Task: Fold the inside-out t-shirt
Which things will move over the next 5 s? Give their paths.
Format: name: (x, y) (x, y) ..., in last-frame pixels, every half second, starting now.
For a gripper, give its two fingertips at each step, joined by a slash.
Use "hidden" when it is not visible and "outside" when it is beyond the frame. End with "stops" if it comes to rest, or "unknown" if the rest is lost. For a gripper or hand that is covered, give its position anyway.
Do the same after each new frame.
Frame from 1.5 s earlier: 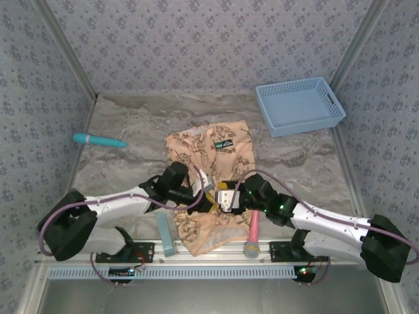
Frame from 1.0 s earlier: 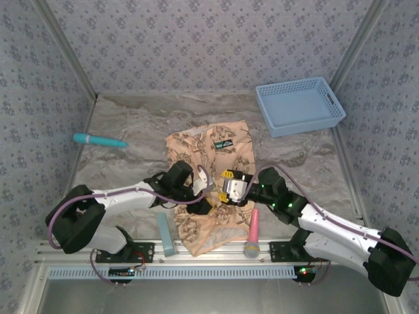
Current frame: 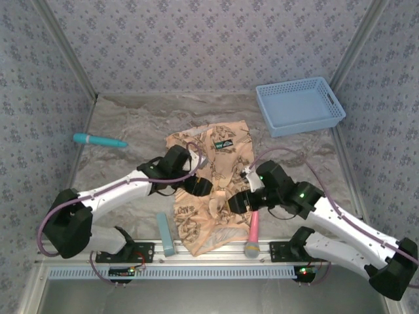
robot's left gripper: (200, 183)/(211, 189) (193, 181)/(206, 186) (188, 184)/(200, 183) (191, 187)/(203, 185) (189, 190)/(201, 187) (200, 198)/(213, 198) (204, 197)/(219, 199) (210, 200)/(211, 200) (209, 203)/(209, 203) (209, 193)/(210, 193) (209, 195)/(209, 195)
robot's right gripper: (228, 205)/(239, 201) (217, 201)/(219, 200) (199, 197)/(206, 192) (218, 201)/(226, 198) (191, 201)/(198, 196) (235, 182)/(246, 180) (237, 187)/(248, 185) (220, 217)/(225, 207) (224, 196)/(225, 195) (228, 193)/(232, 188) (220, 210)/(223, 196)

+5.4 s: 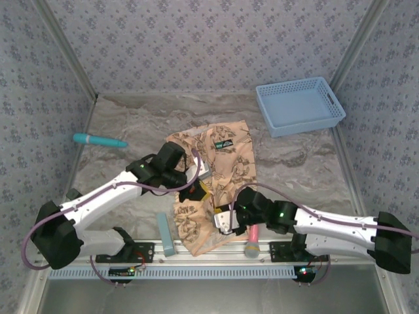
peach patterned t-shirt: (212, 184) (212, 184) (212, 184) (212, 184) (212, 184) (212, 184) (206, 175) (195, 161) (192, 158) (191, 157) (196, 160)
robot's left gripper: (209, 195)/(209, 195) (208, 192)/(208, 192) (201, 183)/(201, 183) (199, 184)/(199, 184) (185, 178)/(192, 182) (185, 155)/(198, 157) (176, 136)/(188, 136) (157, 117)/(169, 114) (213, 136)/(225, 143) (220, 182)/(232, 192) (233, 193)/(233, 193)
robot's right gripper: (217, 226)/(215, 215) (214, 222)/(212, 211) (209, 230)/(207, 227) (212, 233)/(206, 219) (226, 189)/(232, 175) (247, 180)/(258, 181) (239, 169)/(247, 169) (231, 152)/(242, 152) (260, 167)/(274, 169) (273, 167)/(285, 171) (272, 167)/(283, 170)

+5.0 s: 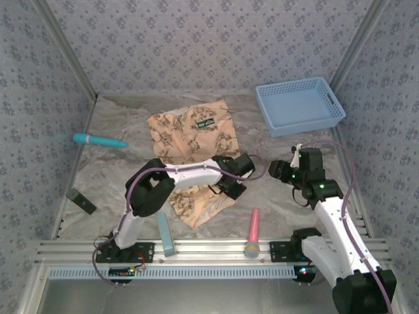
peach patterned t-shirt: (196, 160) (194, 150) (191, 144) (188, 137) (196, 114) (219, 141) (207, 97) (204, 82) (197, 140) (201, 150) (201, 150)
robot's left gripper: (233, 193)/(233, 193) (233, 162)/(233, 162) (235, 153)/(235, 153) (218, 128)/(218, 128) (181, 67)/(181, 67) (184, 71)/(184, 71) (180, 39)/(180, 39) (162, 60)/(162, 59) (152, 187)/(159, 176) (151, 175)/(163, 166) (139, 172)/(150, 163)
robot's right gripper: (272, 167)/(284, 170) (232, 199)/(243, 194) (213, 200)/(226, 192) (207, 191)/(208, 191) (238, 115)/(239, 115) (265, 86)/(266, 85) (256, 38)/(257, 37) (238, 60)/(239, 59) (233, 178)/(237, 170) (213, 184)/(218, 170) (198, 194)/(200, 190)

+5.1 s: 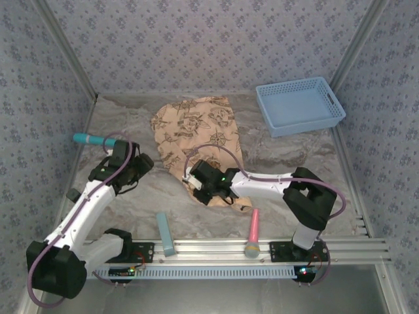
peach patterned t-shirt: (201, 150) (201, 154) (200, 157) (200, 157) (200, 157) (200, 157) (201, 157) (202, 158) (202, 158) (202, 160) (202, 163)
robot's left gripper: (138, 172)/(148, 163) (137, 172)/(147, 163) (169, 173)/(182, 167) (188, 175)/(197, 173) (190, 171)/(202, 169) (198, 164)/(208, 165) (205, 160)/(205, 160) (207, 160)/(207, 160) (195, 160)/(195, 160) (192, 167)/(194, 167) (189, 172)/(194, 171)
robot's right gripper: (198, 192)/(198, 191) (178, 213)/(179, 208) (206, 168)/(214, 162) (232, 168)/(240, 167) (215, 166)/(219, 165) (212, 172)/(219, 171) (208, 167)/(216, 164) (203, 169)/(212, 164) (207, 165)/(208, 164) (206, 187)/(206, 187) (207, 196)/(211, 188)

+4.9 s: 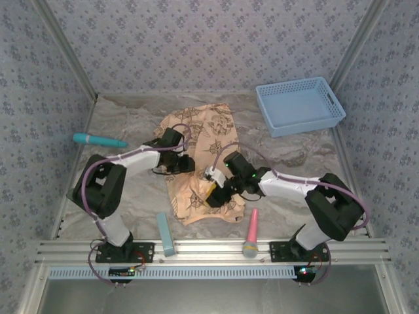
peach patterned t-shirt: (202, 163) (202, 164) (204, 171) (206, 179) stops
robot's left gripper: (188, 170)/(193, 169) (201, 187)/(204, 187) (207, 186)/(207, 186) (211, 200)/(217, 204) (201, 198)/(208, 200) (205, 203)/(213, 205) (210, 201)/(221, 202) (217, 197)/(217, 197) (216, 190)/(217, 190) (219, 193)/(220, 194) (220, 194)/(220, 194)
robot's right gripper: (205, 202)/(208, 195) (211, 185)/(218, 179) (219, 173)/(219, 173) (232, 172)/(236, 171) (218, 195)/(225, 190) (220, 205)/(220, 204) (227, 199)/(227, 199) (238, 191)/(238, 191) (240, 189)/(246, 186) (222, 205)/(227, 200) (219, 193)/(226, 190)

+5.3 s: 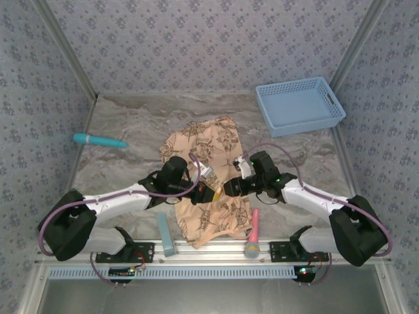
robot's left gripper: (218, 196)/(218, 196) (218, 196)/(218, 196) (207, 191)/(208, 191) (205, 189)/(212, 191) (207, 195)/(213, 197) (219, 195)/(219, 195) (214, 195)/(217, 197) (208, 193)/(214, 195) (211, 180)/(218, 184) (216, 194)/(222, 197) (221, 191)/(225, 193)
robot's right gripper: (223, 189)/(229, 187) (220, 199)/(227, 196) (220, 192)/(220, 192) (220, 196)/(220, 196) (221, 194)/(222, 193) (238, 185)/(246, 182) (233, 182)/(245, 179) (228, 185)/(228, 185) (224, 177)/(225, 177) (252, 184)/(262, 183) (233, 189)/(243, 189)

